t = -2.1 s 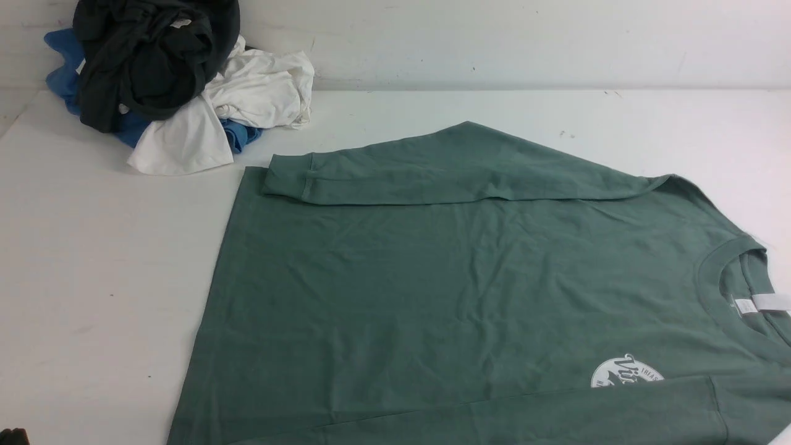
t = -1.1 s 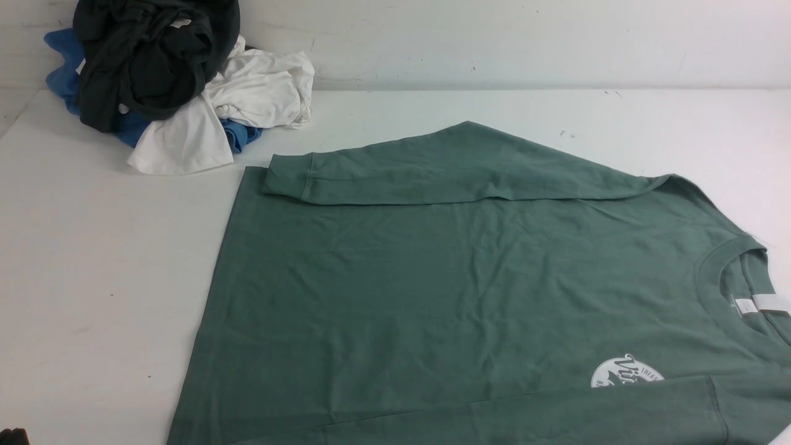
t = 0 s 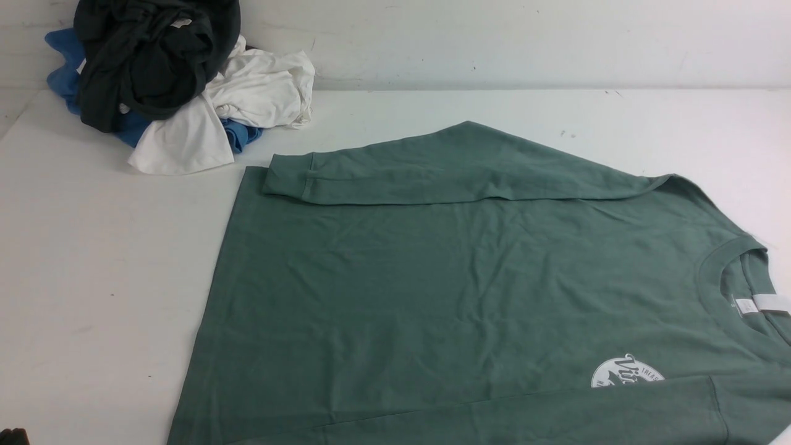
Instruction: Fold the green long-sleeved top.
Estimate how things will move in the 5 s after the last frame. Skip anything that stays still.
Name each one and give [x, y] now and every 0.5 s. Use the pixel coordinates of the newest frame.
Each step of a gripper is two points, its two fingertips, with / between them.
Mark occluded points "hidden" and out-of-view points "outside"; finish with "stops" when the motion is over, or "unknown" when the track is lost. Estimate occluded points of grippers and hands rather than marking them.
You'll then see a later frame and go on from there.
robot's left gripper: [23, 443]/[23, 443] [36, 442]/[36, 442] [96, 427]/[96, 427] [54, 355]/[54, 356] [49, 388]/[53, 390] outside outside outside outside outside outside
robot's right gripper: outside outside outside outside [763, 332]/[763, 332] [739, 429]/[739, 429] [731, 406]/[731, 406] stops

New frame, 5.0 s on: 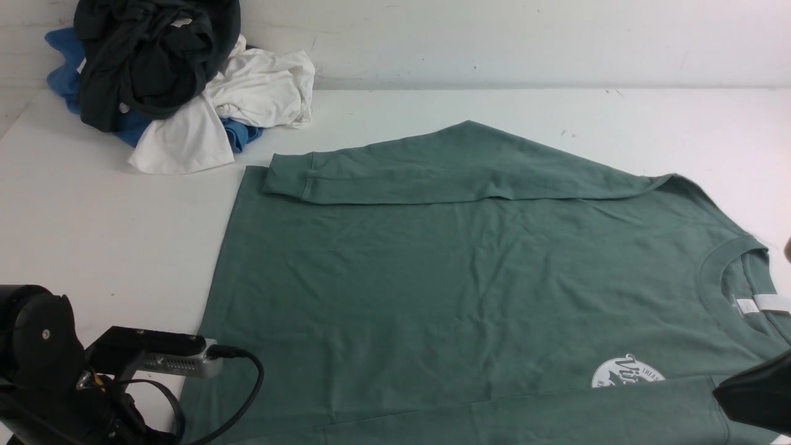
robot's left gripper: outside outside outside outside outside outside [115, 443]/[115, 443] [118, 270]/[118, 270] [125, 268]/[126, 268] [135, 273]/[136, 273] [136, 251]/[137, 252]
robot's right gripper: [730, 401]/[730, 401] [730, 401]/[730, 401] [730, 401]/[730, 401] [730, 401]/[730, 401] [730, 401]/[730, 401] [730, 401]/[730, 401] [732, 398]/[732, 398] [703, 364]/[706, 363] [673, 381]/[713, 370] [670, 371]/[697, 365] [702, 356]/[702, 356]

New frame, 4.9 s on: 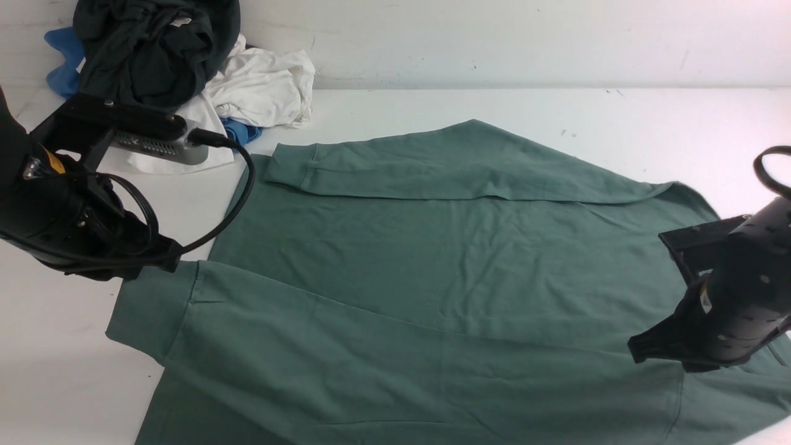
green long-sleeved top: [463, 311] [463, 310] [463, 310] [467, 310] [481, 316] [483, 316] [485, 316] stops
robot's left gripper: [136, 266]/[136, 266] [161, 242]/[161, 242] [162, 245]/[162, 245] [161, 247]/[162, 247] [165, 247]/[165, 247] [179, 258]/[180, 258] [190, 250]/[191, 250] [255, 191]/[256, 191] [233, 239]/[233, 239] [233, 202]/[263, 213] [293, 155]/[329, 163]
robot's right gripper: [691, 364]/[691, 364] [729, 363]/[734, 362] [673, 369]/[713, 369] [686, 373]/[694, 372] [723, 383]/[731, 382] [720, 383]/[738, 382] [742, 390]/[756, 389] [780, 381]/outside outside outside [735, 306]/[766, 303]

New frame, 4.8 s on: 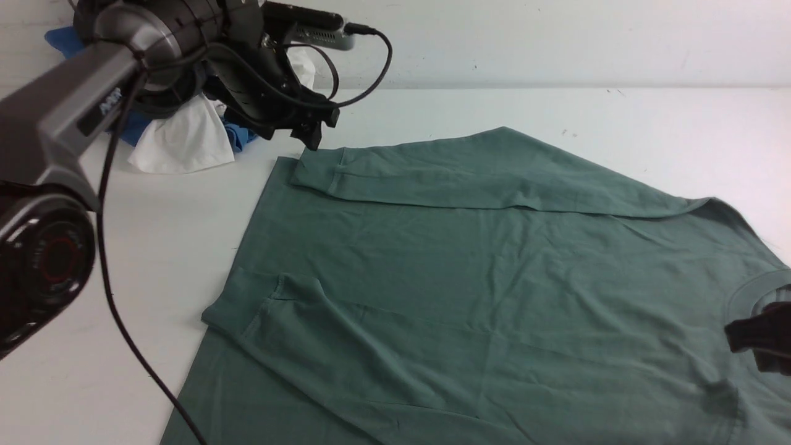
robot's left gripper: [281, 134]/[319, 143] [304, 169]/[338, 175] [303, 170]/[328, 172] [321, 160]/[323, 160] [293, 108]/[296, 108] [224, 262]/[227, 263] [189, 307]/[226, 319] outside outside outside outside
robot's right gripper: [768, 360]/outside [725, 228]/[756, 225] [706, 266]/[736, 262] [705, 267]/[735, 263] [726, 241]/[756, 235] [722, 222]/[753, 215] [683, 302]/[710, 290] [695, 405]/[718, 380] [720, 442]/[742, 415] stops

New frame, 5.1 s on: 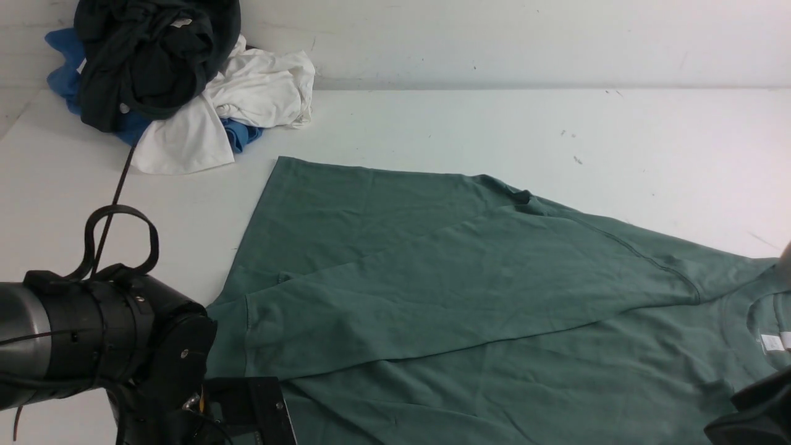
green long-sleeved top: [487, 333] [469, 338] [460, 340] [460, 340] [460, 338] [445, 288] [451, 264] [465, 263] [479, 261] stops
robot's left gripper: outside outside outside outside outside [143, 262]/[145, 264] [181, 134]/[182, 136] [223, 152]/[225, 154] [234, 159]/[247, 171] [230, 183]/[247, 192] [260, 232]/[260, 232]
robot's right gripper: [722, 441]/[744, 414] [733, 437]/[754, 410] outside outside outside [700, 330]/[701, 327] [641, 213]/[642, 211] [613, 220]/[614, 218] [616, 212]/[625, 205] [581, 169]/[602, 158] [468, 244]/[471, 242]

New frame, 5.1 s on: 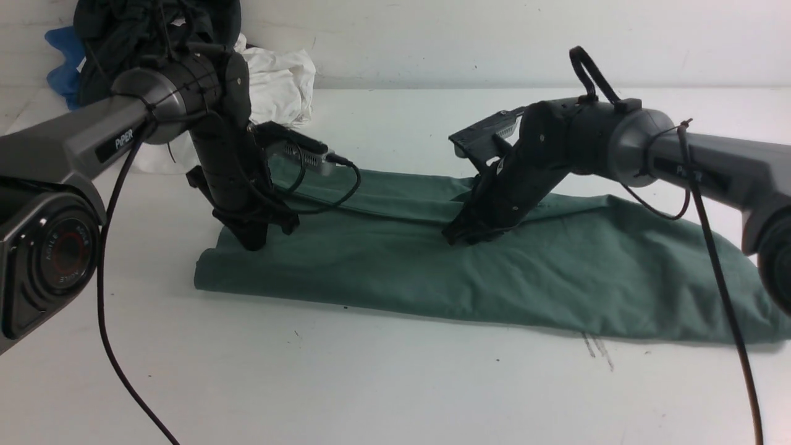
green long-sleeved top: [484, 261] [484, 250] [482, 253] [482, 253] [480, 252] [487, 254] [495, 251] [500, 245] [488, 251] [473, 261] [473, 261]
robot's left gripper: [260, 248]/[260, 248] [259, 272]/[259, 272] [250, 277]/[250, 277] [255, 254]/[255, 254] [261, 256]/[261, 256] [262, 266]/[262, 266] [252, 213]/[252, 213] [231, 153]/[231, 153] [229, 159]/[229, 159] [239, 160]/[239, 160] [367, 236]/[367, 236]
robot's right gripper: [470, 235]/[471, 235] [511, 166]/[512, 166] [596, 125]/[597, 125] [737, 228]/[742, 228] [721, 277]/[778, 285] [733, 276]/[758, 280] outside [610, 70]/[615, 68] [383, 194]/[394, 191] [398, 146]/[433, 126] [575, 218]/[575, 218]

